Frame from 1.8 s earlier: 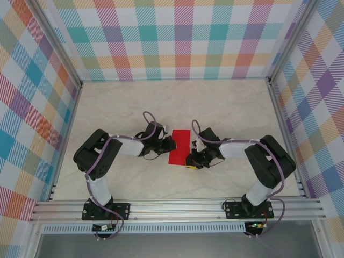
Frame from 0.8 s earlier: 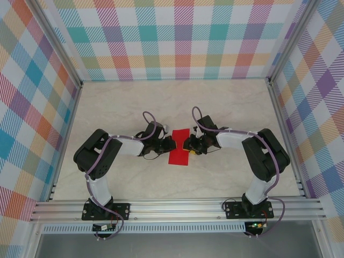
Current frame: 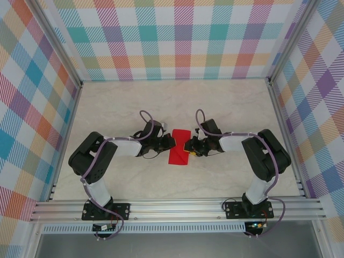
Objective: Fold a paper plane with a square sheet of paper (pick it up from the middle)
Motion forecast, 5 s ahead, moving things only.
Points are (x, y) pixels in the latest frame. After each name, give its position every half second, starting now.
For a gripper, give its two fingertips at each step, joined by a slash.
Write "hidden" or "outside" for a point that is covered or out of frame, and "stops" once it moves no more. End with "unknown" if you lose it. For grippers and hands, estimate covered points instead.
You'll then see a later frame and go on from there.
red paper sheet: (180, 147) (179, 146) (194, 149) (210, 152) (214, 151) (202, 147) (190, 149) stops
robot's left gripper: (176, 144)/(176, 144) (168, 140)/(169, 140) (150, 137)/(152, 137) (138, 151)/(142, 150) (139, 154)/(144, 152) (129, 150)/(135, 148) (133, 148)/(139, 146) (140, 147)/(146, 144) (156, 145)/(159, 144) (164, 141)/(167, 139) (175, 136)/(177, 135)
robot's right gripper: (184, 150)/(187, 152) (184, 150)/(185, 150) (197, 138)/(197, 138) (217, 149)/(218, 149) (218, 153)/(219, 153) (199, 148)/(200, 148) (173, 155)/(181, 154) (186, 149)/(194, 150) (189, 148)/(191, 149) (185, 153)/(187, 154) (193, 149)/(198, 152)

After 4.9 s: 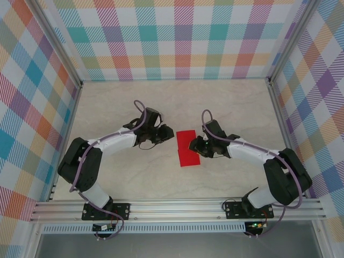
robot's left gripper: (171, 137)/(174, 136) (181, 137)/(183, 136) (183, 139)/(184, 138) (184, 140)/(185, 139) (184, 142)/(185, 141) (184, 142)/(185, 141) (181, 141)/(185, 140) (188, 156)/(197, 162) (188, 157)/(195, 163) (191, 157)/(191, 157) (186, 157)/(186, 157)
robot's right gripper: (190, 148)/(195, 151) (197, 155)/(203, 158) (196, 155)/(202, 159) (194, 155)/(200, 159) (193, 152)/(198, 156) (192, 148)/(196, 150) (192, 150)/(193, 151) (192, 149)/(192, 149) (192, 149)/(192, 150) (192, 150)/(194, 152) (196, 140)/(198, 141)

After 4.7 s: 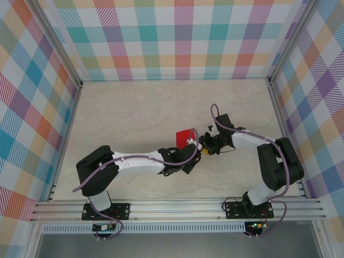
robot's left gripper: (189, 158)/(189, 158) (186, 157)/(186, 157) (183, 155)/(183, 155) (179, 152)/(179, 152) stops
robot's right gripper: (195, 147)/(200, 150) (193, 138)/(194, 139) (188, 142)/(189, 142) (188, 142)/(189, 142) (189, 142)/(189, 142) (189, 142)/(189, 142) (188, 142)/(189, 142) (189, 140)/(190, 141) (189, 141)/(190, 141) (189, 140)/(190, 141) (191, 137)/(192, 137)

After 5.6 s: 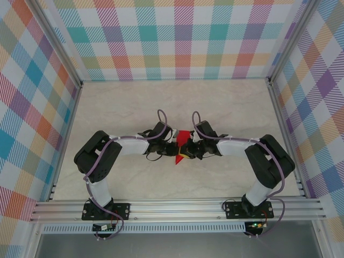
robot's right gripper: (179, 154)/(180, 154) (178, 159)/(179, 160) (177, 159)/(178, 160) (178, 161)/(179, 162) (176, 163)/(177, 163) (177, 164)/(178, 164) (181, 157)/(181, 157) (182, 157)/(182, 157) (184, 153)/(184, 153) (187, 149)/(187, 150) (188, 149)/(188, 149)

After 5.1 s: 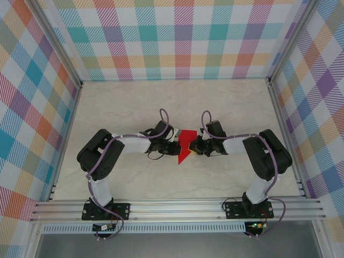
robot's left gripper: (180, 151)/(180, 151) (180, 151)/(180, 151) (180, 151)/(180, 151) (180, 151)/(180, 151) (171, 148)/(178, 149) (178, 147)/(179, 147) stops
robot's right gripper: (189, 148)/(189, 149) (191, 146)/(191, 146) (193, 142)/(193, 142) (193, 143)/(193, 143) (193, 138)/(194, 139) (188, 146)/(189, 146) (186, 149)/(186, 149) (186, 150)/(186, 150) (189, 145)/(190, 145) (193, 143)/(193, 143) (194, 143)/(194, 143)

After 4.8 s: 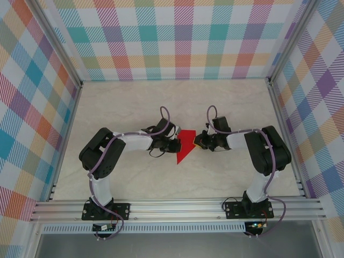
red paper sheet: (185, 144) (185, 144) (185, 144) (185, 144) (185, 144) (185, 144) (185, 146) (183, 152) stops
robot's left gripper: (179, 149)/(179, 149) (179, 149)/(179, 149) (179, 149)/(179, 149) (179, 149)/(179, 149) (179, 149)/(179, 149) (179, 149)/(179, 149) (180, 152)/(180, 152) (177, 158)/(177, 158) stops
robot's right gripper: (193, 143)/(193, 143) (194, 141)/(194, 141) (194, 141)/(194, 142) (184, 159)/(184, 159) (176, 160)/(176, 160) (175, 162)/(175, 162) (192, 149)/(196, 151) (192, 156)/(197, 159) (188, 152)/(193, 155) stops

